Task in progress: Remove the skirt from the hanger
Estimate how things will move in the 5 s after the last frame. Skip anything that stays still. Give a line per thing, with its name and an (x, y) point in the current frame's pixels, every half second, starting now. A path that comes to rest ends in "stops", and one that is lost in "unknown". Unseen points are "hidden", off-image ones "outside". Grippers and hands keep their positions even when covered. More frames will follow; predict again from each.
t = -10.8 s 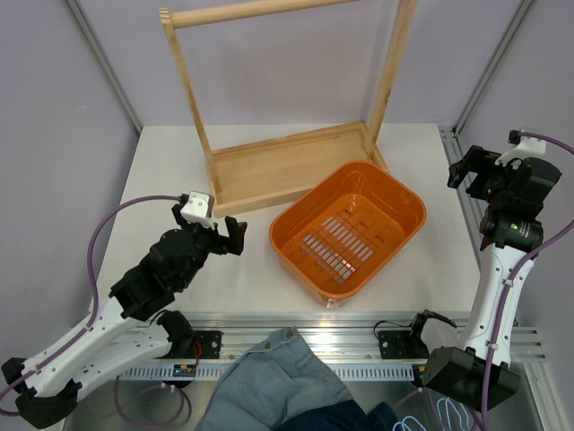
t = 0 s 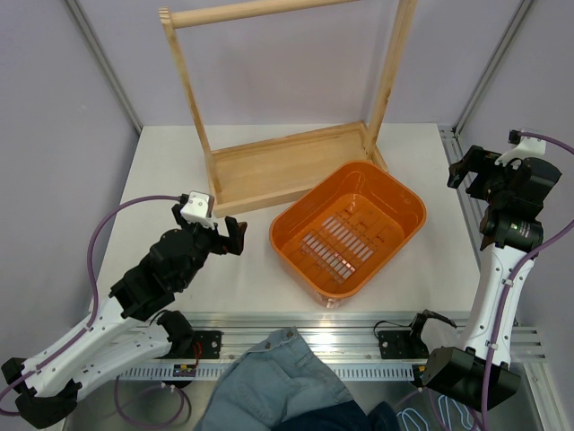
orange plastic basket: (346, 233) (346, 233) (346, 233) (346, 233) (347, 233) (349, 234) (351, 235) (354, 237) (356, 238) (358, 239) (361, 240)

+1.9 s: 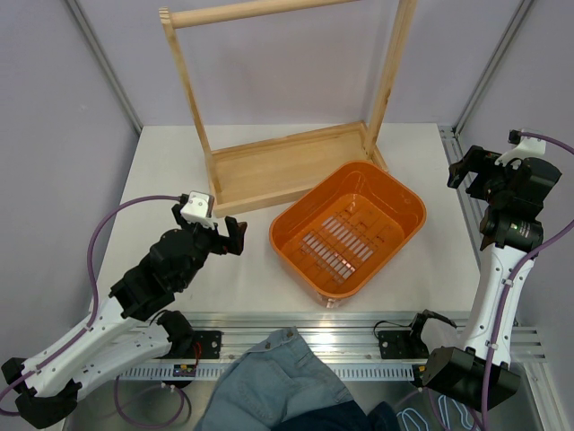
orange plastic basket: (346, 233) (349, 234) (351, 235) (353, 236) (355, 238) (358, 239) (360, 240) (362, 241) (365, 243) (367, 244) (369, 245)
dark navy garment: (341, 418) (342, 418) (343, 418) (345, 418) (346, 418) (347, 418) (349, 418) (350, 418) stops

